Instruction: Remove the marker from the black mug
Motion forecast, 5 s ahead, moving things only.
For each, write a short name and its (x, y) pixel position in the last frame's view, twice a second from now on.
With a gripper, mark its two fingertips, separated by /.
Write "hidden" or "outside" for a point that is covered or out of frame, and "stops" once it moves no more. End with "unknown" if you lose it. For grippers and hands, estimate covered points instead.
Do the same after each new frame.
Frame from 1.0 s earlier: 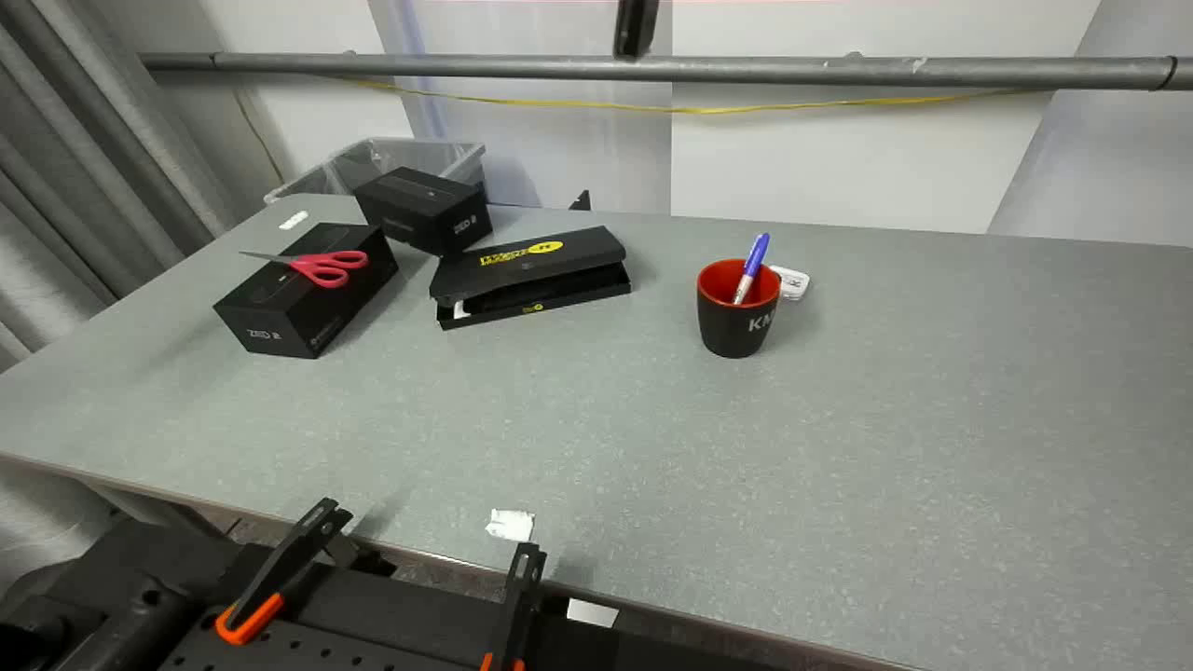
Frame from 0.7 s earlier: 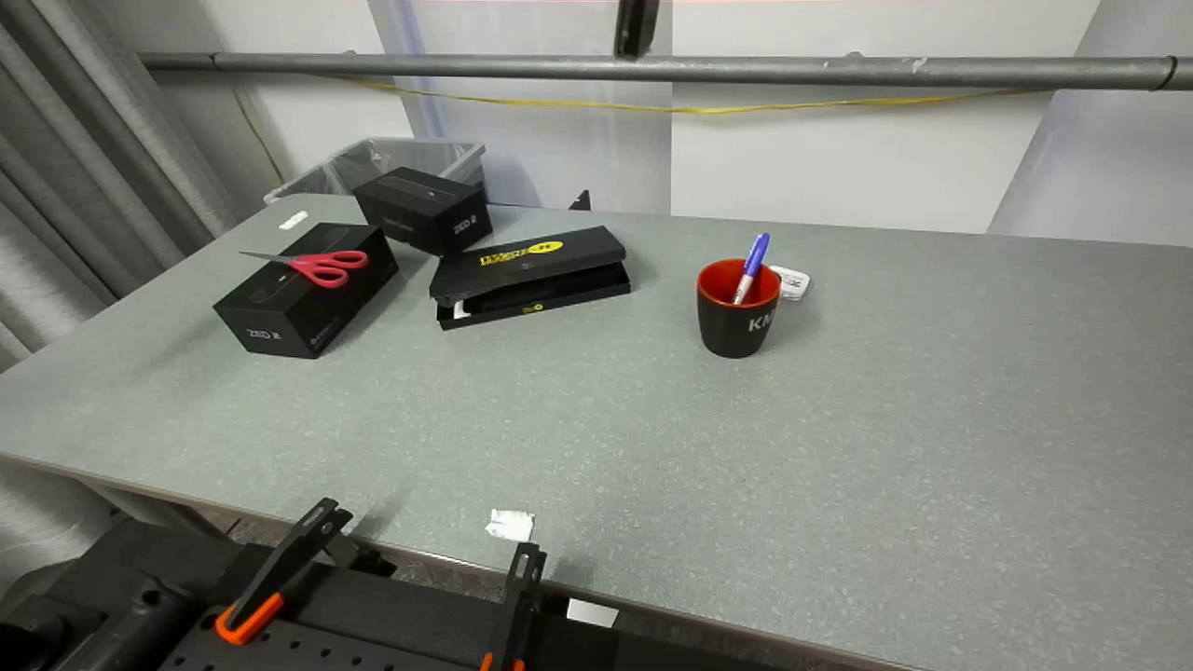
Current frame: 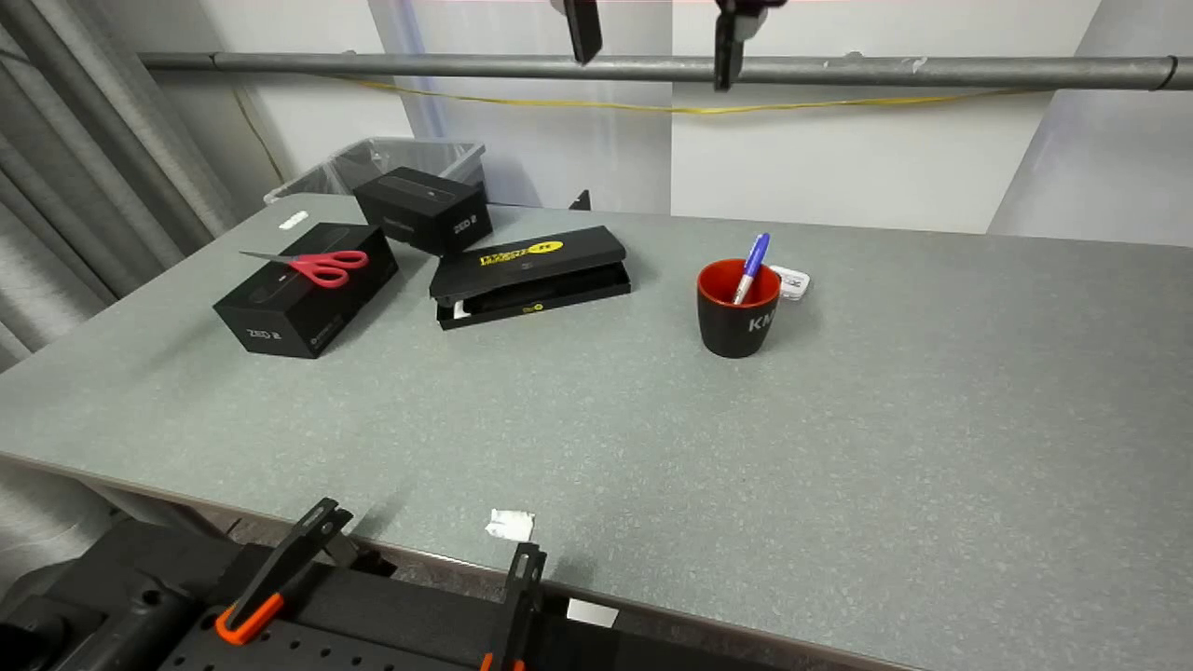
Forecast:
blue-capped marker: (744, 287) (744, 287) (744, 287) (744, 287) (744, 287) (741, 285) (738, 282) (747, 267) (749, 206) (625, 254) (563, 333)
robot gripper: (585, 60)/(723, 88) (642, 136)/(751, 173) (647, 134)/(749, 168) (679, 192)/(755, 225) (718, 216)/(785, 248) (735, 227)/(779, 249) (752, 238)/(774, 251) (779, 224)/(792, 234) (785, 158)/(799, 170) (651, 201)/(667, 213) (577, 280)/(595, 289)

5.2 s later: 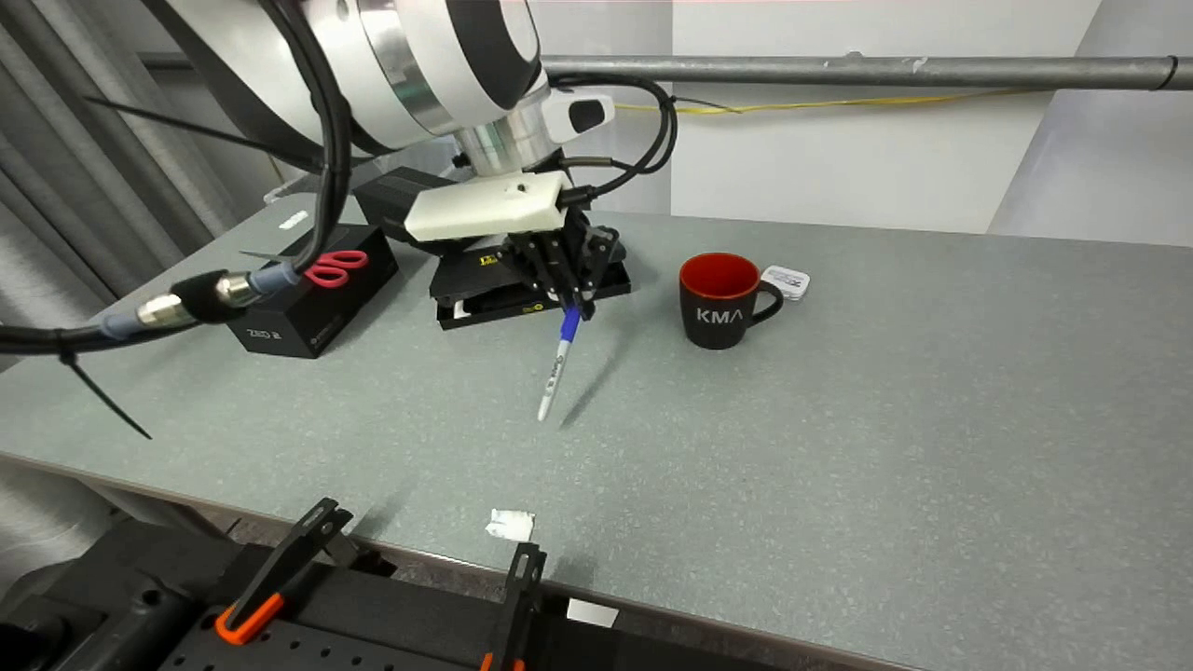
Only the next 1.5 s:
blue-capped marker: (559, 362) (591, 366) (606, 365) (613, 373)
robot gripper: (569, 309)/(587, 317) (591, 317)/(611, 322) (590, 316)/(626, 313) (572, 315)/(639, 302)

